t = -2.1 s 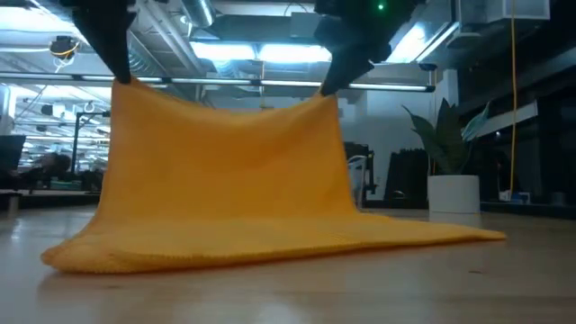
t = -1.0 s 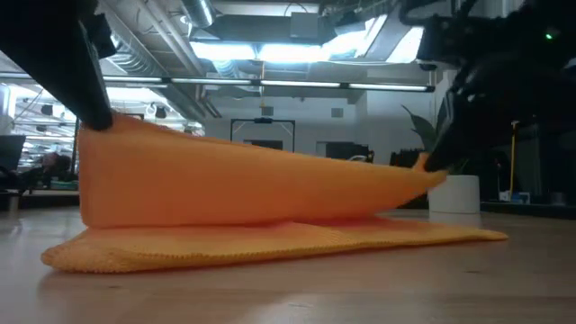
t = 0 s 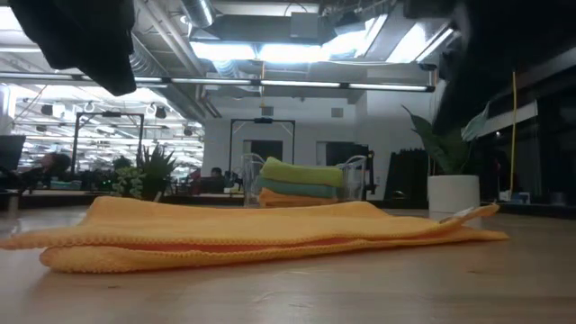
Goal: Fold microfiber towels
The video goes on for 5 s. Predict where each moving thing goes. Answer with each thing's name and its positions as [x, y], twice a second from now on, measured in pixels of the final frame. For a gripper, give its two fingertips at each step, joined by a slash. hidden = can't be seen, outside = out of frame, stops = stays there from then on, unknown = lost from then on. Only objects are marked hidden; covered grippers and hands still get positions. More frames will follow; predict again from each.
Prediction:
orange microfiber towel: [252, 230] [252, 230] [229, 230] [223, 220] [223, 220] [209, 231] [276, 232] [293, 231] stops
robot's left gripper: [132, 89]/[121, 44] [161, 17]/outside outside outside outside outside outside outside [142, 182]/[92, 164] [148, 181]/[100, 164] [170, 179]/[133, 167]
robot's right gripper: [451, 123]/[441, 137] [398, 137]/[412, 154] [375, 250]/[392, 245] [304, 206]/[318, 206] [225, 164]/[246, 182] [254, 265]/[268, 274] [392, 197]/[373, 208] [411, 119]/[386, 137] [453, 161]/[417, 176] [439, 157]/[408, 172] [437, 154]/[406, 170]

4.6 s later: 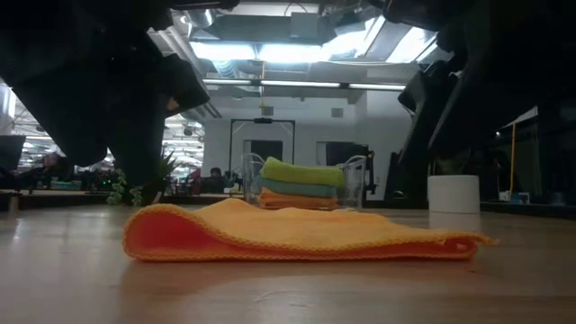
orange microfiber towel: [293, 231] [294, 232] [295, 233] [298, 233] [301, 232] [302, 232] [305, 211] [308, 189] [306, 194] [305, 199] [296, 212]
robot's left gripper: [148, 181]/[101, 164] [175, 178]/[141, 167] [180, 178]/[149, 167] [177, 275]/[139, 291] [200, 225]/[168, 237] [194, 247]/[160, 264] [160, 276]/[157, 278] [122, 172]/[122, 172] [193, 142]/[193, 142] [214, 161]/[214, 161] [207, 188]/[206, 190]
robot's right gripper: [439, 157]/[408, 172] [437, 154]/[406, 170] [456, 235]/[411, 230] [500, 273]/[447, 257] [505, 298]/[452, 275] [506, 299]/[452, 276] [470, 286]/[456, 279] [482, 203]/[481, 203] [427, 167]/[427, 167] [380, 179]/[380, 179] [370, 202]/[372, 195]

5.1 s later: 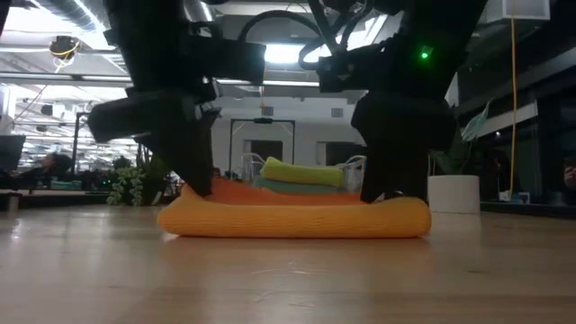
robot's left gripper: [211, 186]/[208, 191] [212, 143]/[208, 151] outside [185, 2]/outside [189, 154]/[182, 146] [206, 172]/[203, 169] [201, 196]/[198, 194] [220, 179]/[220, 179] [234, 184]/[234, 184] [235, 188]/[235, 190] [211, 153]/[207, 145]
robot's right gripper: [370, 203]/[372, 194] [397, 179]/[400, 170] outside/[567, 41] [425, 27]/[413, 86] [362, 141]/[364, 150] [358, 150]/[363, 159] [358, 150]/[363, 159] [358, 150]/[363, 159] [362, 154]/[367, 163] [366, 159]/[372, 167] [369, 161]/[374, 168]

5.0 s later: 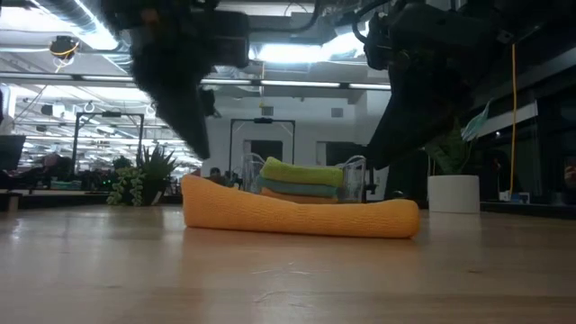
orange microfiber towel: [296, 213] [295, 214] [296, 216] [296, 216] [296, 216] [296, 216] [293, 215] [293, 215] [293, 216] [289, 211] [281, 203]
robot's left gripper: [211, 153]/[207, 145] [202, 221]/[198, 223] [224, 153]/[221, 148] [211, 171]/[197, 168] [216, 175]/[199, 173] [206, 181]/[180, 177] [210, 221]/[191, 230] [217, 200]/[207, 206] [210, 218]/[196, 228] [206, 229]/[200, 237] [166, 224]/[166, 224]
robot's right gripper: [369, 161]/[374, 168] [368, 161]/[374, 168] [372, 163]/[376, 170] [385, 197]/[379, 203] [390, 190]/[373, 203] [392, 191]/[370, 200] [380, 256]/[370, 241] [384, 259]/[374, 246] [384, 260]/[375, 247] [383, 258]/[376, 248] [385, 245]/[385, 245]

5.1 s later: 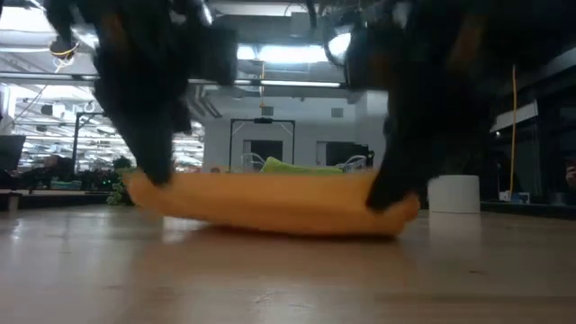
orange microfiber towel: [279, 202] [265, 168] [292, 183] [297, 198] [292, 209] [292, 212] [292, 212] [292, 212] [291, 213] [285, 215] [280, 217]
robot's left gripper: [156, 193]/[156, 193] [139, 108]/[139, 108] [199, 136]/[199, 136] [213, 178]/[213, 177] [216, 178]/[216, 176] [174, 83]/[177, 62] outside [158, 34]/[145, 15] [148, 46]/[135, 29] [140, 86]/[126, 70] [142, 75]/[125, 61]
robot's right gripper: [384, 224]/[384, 224] [403, 129]/[402, 131] [400, 160]/[400, 161] [382, 170]/[383, 172] [386, 178]/[395, 179] [389, 145]/[395, 159] [297, 79]/[311, 107] [257, 64]/[274, 96] [271, 154]/[281, 182] [288, 183]/[290, 210] [319, 204]/[312, 232]

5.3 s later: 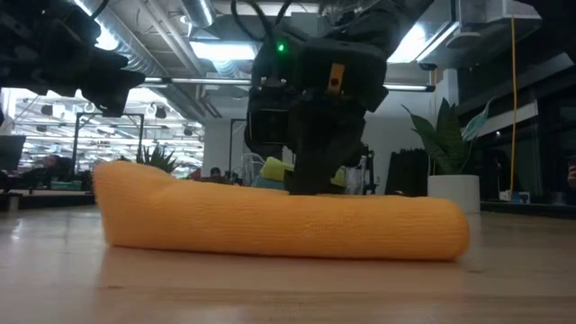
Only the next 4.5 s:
orange microfiber towel: [277, 219] [281, 201] [285, 183] [291, 168] [299, 154] [307, 140] [305, 147] [301, 159] [299, 173] [297, 184]
robot's right gripper: [305, 212]/[301, 244] [309, 263]/[308, 271] [281, 190]/[281, 191] [293, 105]/[294, 106] [311, 84]/[312, 85] [315, 116]/[315, 116] [311, 137]/[311, 137] [309, 157]/[307, 158] [298, 132]/[298, 132] [295, 129]/[298, 133]

